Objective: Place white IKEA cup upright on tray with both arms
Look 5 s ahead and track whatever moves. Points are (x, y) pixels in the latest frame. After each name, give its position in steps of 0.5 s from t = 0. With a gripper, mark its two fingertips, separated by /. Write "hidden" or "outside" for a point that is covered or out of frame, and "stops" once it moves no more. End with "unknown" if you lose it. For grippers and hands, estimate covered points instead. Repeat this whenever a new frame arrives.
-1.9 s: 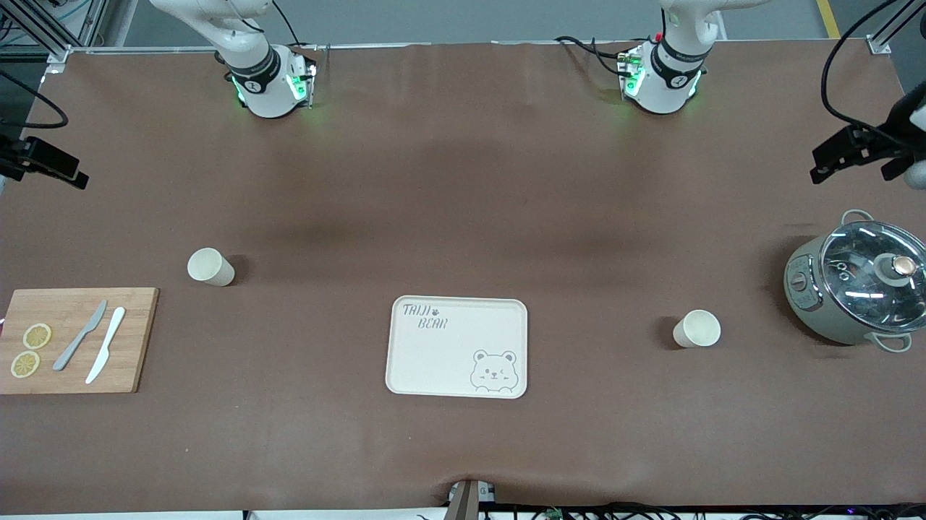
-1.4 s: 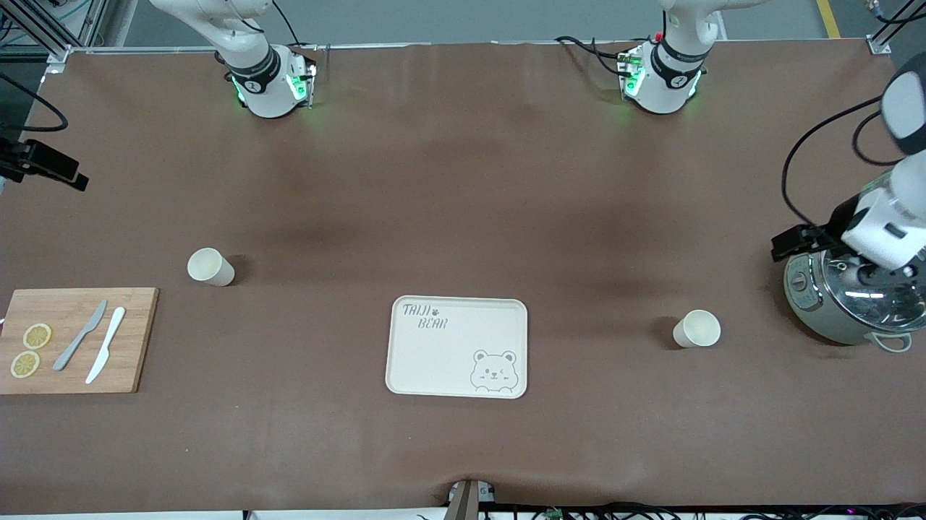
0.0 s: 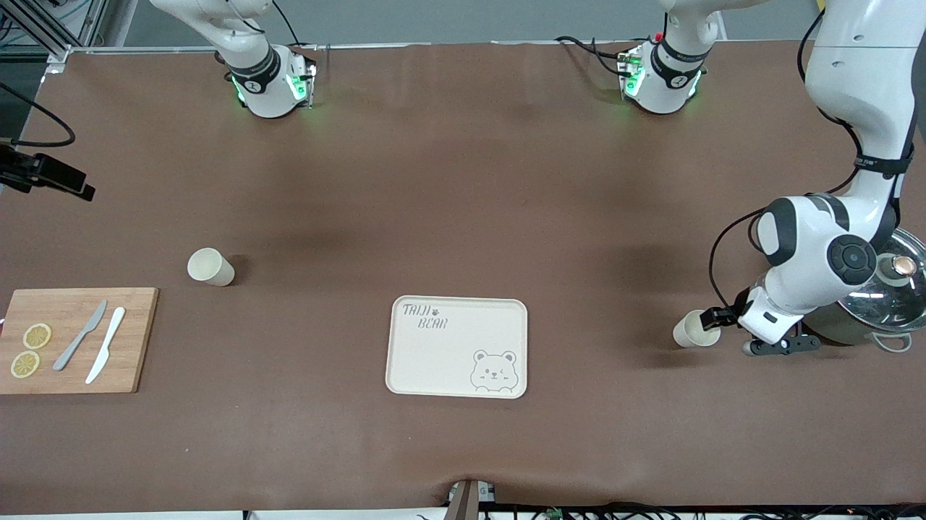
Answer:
white cup: (696, 329) (697, 329) (699, 331) (689, 335) (642, 333) (576, 329) (536, 331) (499, 334) stops
robot's left gripper: (705, 327)/(737, 324) (706, 328)/(726, 326) (713, 331)/(715, 331) (713, 336)/(715, 336) (659, 333)/(661, 333) (578, 324)/(579, 323) (523, 327)/(524, 327) (510, 336)/(522, 330) (533, 363)/(569, 344) (587, 363)/(628, 346) (642, 350)/(688, 334)
robot's right gripper: (33, 187)/(90, 194) (29, 192)/(87, 200) (28, 192)/(85, 200) (29, 192)/(87, 200) (29, 196)/(88, 203) (36, 225)/(93, 232) (66, 252)/(120, 257) (132, 291)/(179, 294) (117, 275)/(158, 284) (141, 257)/(177, 268) (156, 245)/(188, 255)

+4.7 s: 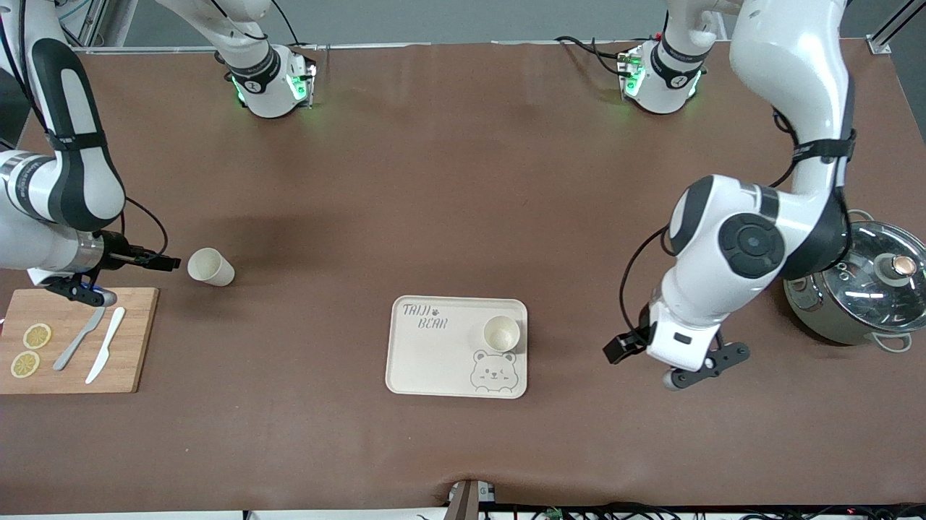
white cup: (210, 267) (210, 267) (211, 266) (212, 265) (252, 281) (308, 291) (363, 301) (403, 309) (406, 318) stops
robot's left gripper: (615, 358)/(657, 340) (669, 345)/(717, 331) (699, 327)/(751, 313) (707, 316)/(760, 302) (733, 302)/(788, 285) (746, 278)/(803, 263) (758, 278)/(815, 263) (762, 278)/(818, 263) (769, 276)/(826, 261) stops
robot's right gripper: (142, 251)/(177, 262) (167, 247)/(195, 257) (189, 250)/(202, 255) (195, 255)/(196, 255) (241, 270)/(241, 270) (303, 289)/(304, 290) (362, 293)/(362, 294) (400, 295)/(400, 296) (404, 305)/(404, 306) (402, 299)/(407, 311) (381, 284)/(395, 322)

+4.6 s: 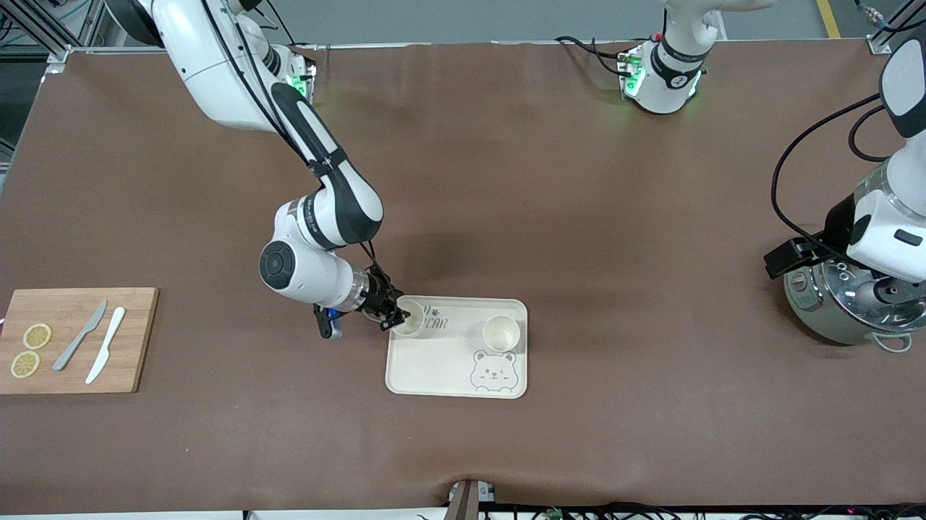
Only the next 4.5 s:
robot's left gripper: (772, 273)/(830, 258) (771, 266)/(832, 254) (774, 240)/(837, 230) (782, 191)/(845, 181) (773, 154)/(836, 144) (760, 150)/(822, 143) (759, 150)/(821, 143) (759, 148)/(822, 142) (760, 153)/(822, 146) (750, 159)/(813, 155)
robot's right gripper: (401, 297)/(407, 314) (358, 284)/(373, 323) (283, 292)/(298, 335) (202, 262)/(234, 294) (111, 231)/(163, 238) (65, 199)/(120, 193) (56, 196)/(115, 187) (33, 189)/(96, 180) (33, 179)/(94, 173) (36, 175)/(96, 173)

